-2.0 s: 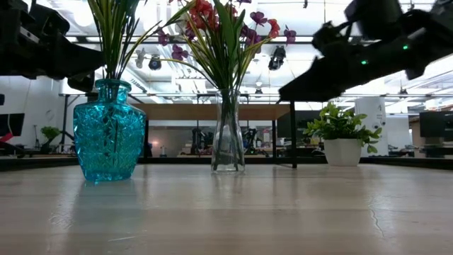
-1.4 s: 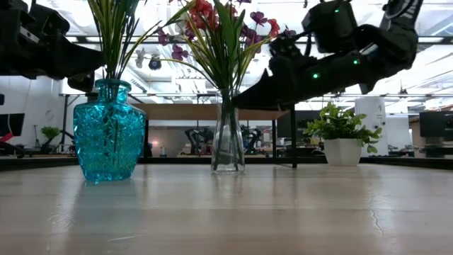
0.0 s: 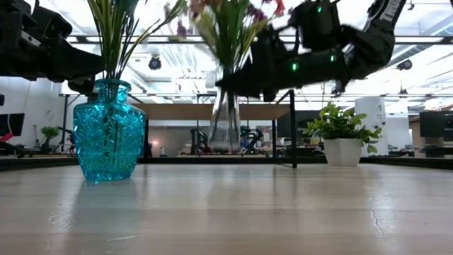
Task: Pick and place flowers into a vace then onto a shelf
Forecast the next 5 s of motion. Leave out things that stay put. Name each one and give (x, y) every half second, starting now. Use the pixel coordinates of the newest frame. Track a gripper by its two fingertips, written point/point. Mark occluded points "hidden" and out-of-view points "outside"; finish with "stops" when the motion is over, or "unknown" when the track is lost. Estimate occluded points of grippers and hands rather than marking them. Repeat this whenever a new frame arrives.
clear glass flower vase: (225, 113) (243, 57) (247, 66) (251, 78) stops
robot's left gripper: (108, 64)/(108, 64) (108, 63)/(108, 63) (108, 63)/(108, 63) (108, 63)/(108, 63) (108, 63)/(108, 63) (108, 63)/(108, 63) (108, 63)/(108, 63) (108, 63)/(108, 63) (108, 64)/(108, 64) (113, 56)/(103, 46) (116, 56)/(103, 44)
robot's right gripper: (215, 85)/(220, 89) (236, 33)/(241, 39) (237, 47)/(243, 50) (240, 65)/(246, 68) (240, 64)/(247, 68) (247, 54)/(255, 60) (284, 37)/(285, 45) (324, 51)/(319, 61) (342, 51)/(335, 61) stops

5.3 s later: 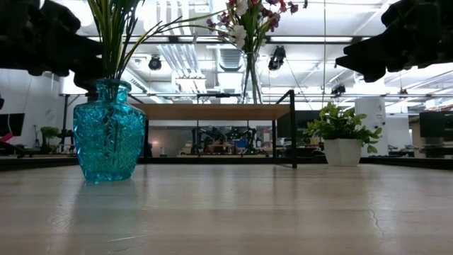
blue glass flower vase: (110, 132) (110, 132) (110, 132) (110, 132) (112, 132) (113, 132) (117, 132) (122, 132) (120, 127) (140, 92) (148, 73)
robot's left gripper: (121, 66)/(107, 54) (113, 83)/(94, 70) (111, 85)/(88, 69) (122, 103)/(98, 88) (128, 94)/(104, 82) (135, 97)/(111, 86) (144, 96)/(122, 85) (143, 94)/(127, 86) (143, 88)/(132, 83) (152, 56)/(143, 50) (169, 23)/(166, 16)

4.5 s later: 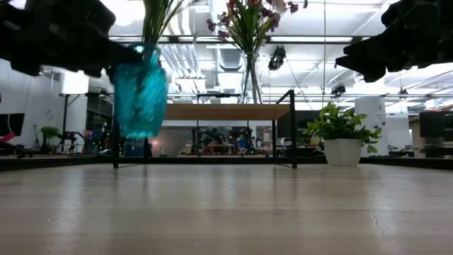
blue glass flower vase: (140, 92) (148, 73) (156, 54) (157, 55) (154, 66) (156, 75) (157, 80) (156, 82) (152, 75) (149, 70) (155, 77)
robot's left gripper: (152, 56)/(143, 50) (169, 23)/(166, 16) (160, 13)/(160, 7) (149, 25)/(154, 22) (146, 42)/(153, 39) (150, 54)/(157, 52) (150, 57)/(158, 54) (150, 59)/(158, 57) (147, 56)/(157, 53) (142, 41)/(151, 36) (149, 49)/(158, 45)

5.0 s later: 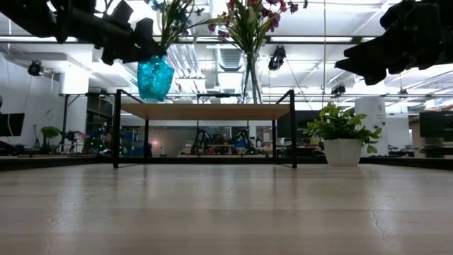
robot's left gripper: (149, 49)/(158, 45) (147, 55)/(156, 51) (145, 55)/(159, 49) (139, 38)/(153, 30) (136, 17)/outside (133, 37)/(123, 23) (118, 38)/(118, 38) (106, 44)/(106, 44) (106, 55)/(106, 55) (106, 56)/(106, 56) (108, 64)/(108, 64)
robot's right gripper: (343, 55)/(335, 64) (343, 55)/(335, 65) (343, 56)/(335, 66) (343, 58)/(336, 67) (343, 58)/(336, 67) (343, 57)/(336, 67) (343, 55)/(335, 65) (342, 53)/(335, 61) (351, 69)/(346, 73) (362, 62)/(361, 63) (370, 55)/(369, 55)

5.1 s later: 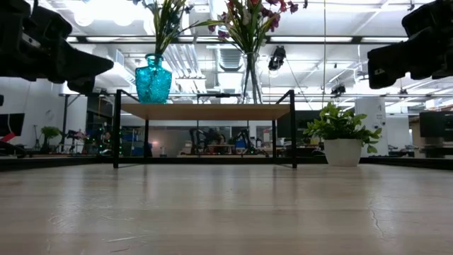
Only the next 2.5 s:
robot's left gripper: (109, 66)/(109, 66) (110, 74)/(110, 74) stops

